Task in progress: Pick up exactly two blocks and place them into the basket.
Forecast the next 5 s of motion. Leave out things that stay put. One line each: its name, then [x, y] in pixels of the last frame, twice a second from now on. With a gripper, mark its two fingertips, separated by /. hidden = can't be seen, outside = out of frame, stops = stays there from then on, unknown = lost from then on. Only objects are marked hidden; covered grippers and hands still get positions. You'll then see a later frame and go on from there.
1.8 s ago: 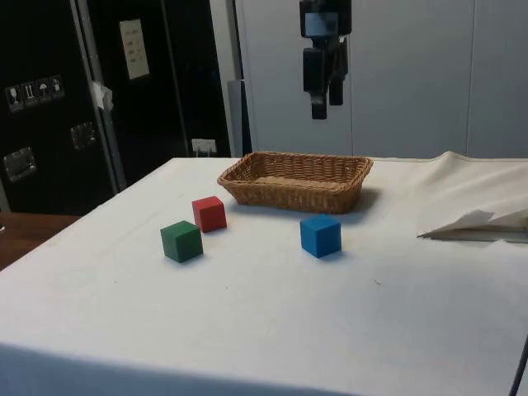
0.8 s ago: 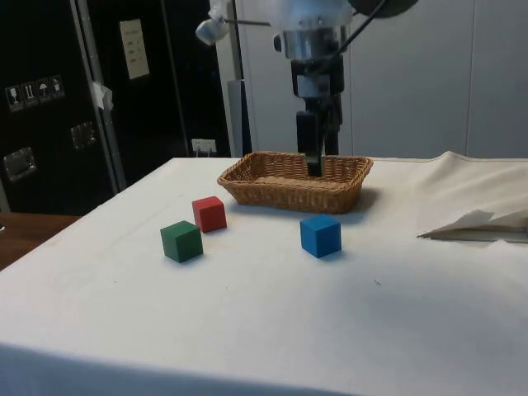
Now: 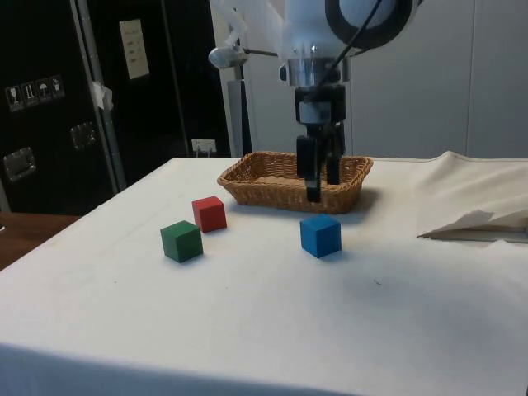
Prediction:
blue cube: [321, 236] [321, 236] [321, 236] [321, 236] [320, 236] [318, 231] [310, 204] [304, 179] [303, 160] [305, 151] [311, 154]
black robot gripper: [314, 200]/[333, 182] [313, 216]/[333, 196] [310, 229]/[330, 208] [304, 243]/[325, 219] [305, 241]/[322, 222] [303, 235]/[318, 219] [295, 209]/[310, 193] [288, 183]/[303, 170] [288, 164]/[302, 151] [292, 154]/[303, 142] [299, 158]/[309, 146]

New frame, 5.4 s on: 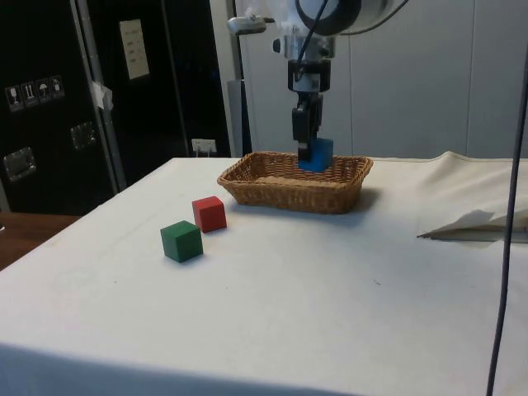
blue cube: [316, 155] [328, 167] [327, 169] [328, 171] [329, 175] [330, 178] stops
black robot gripper: [304, 158]/[313, 147] [317, 174]/[323, 161] [316, 175]/[323, 163] [317, 177]/[323, 164] [316, 177]/[323, 164] [315, 178]/[322, 164] [308, 169]/[316, 155] [295, 158]/[305, 143] [273, 162]/[284, 147] [249, 169]/[262, 153] [226, 181]/[241, 163]

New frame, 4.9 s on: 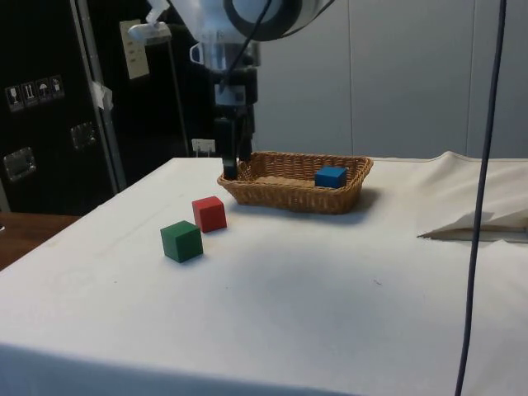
green cube: [182, 241] [182, 241] [182, 241] [182, 241] [182, 241] [181, 241] [178, 243] [180, 229] [187, 205] [196, 182] [212, 166]
black robot gripper: [230, 177]/[245, 159] [210, 198]/[226, 177] [189, 218]/[208, 195] [172, 236]/[193, 210] [169, 245]/[190, 218] [165, 254]/[184, 226] [165, 259]/[181, 233] [170, 245]/[184, 222] [177, 220]/[191, 200] [187, 197]/[200, 179] [204, 181]/[216, 164]

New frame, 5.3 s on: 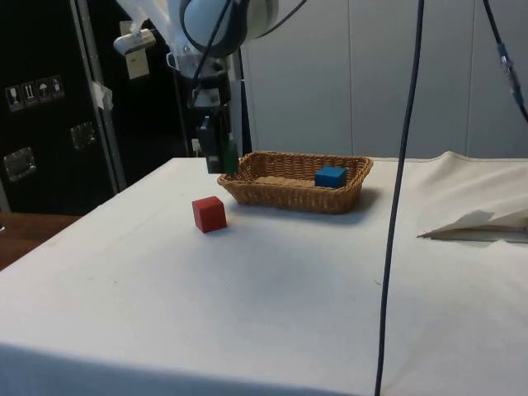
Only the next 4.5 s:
green cube: [222, 157] [236, 150] [251, 158] [261, 169] [265, 175] stops
black robot gripper: [214, 171]/[226, 155] [228, 163]/[239, 148] [244, 169]/[254, 155] [253, 178]/[263, 165] [255, 180]/[267, 168] [256, 171]/[268, 156] [246, 163]/[260, 147] [232, 162]/[247, 151] [215, 166]/[232, 150] [199, 177]/[217, 158]

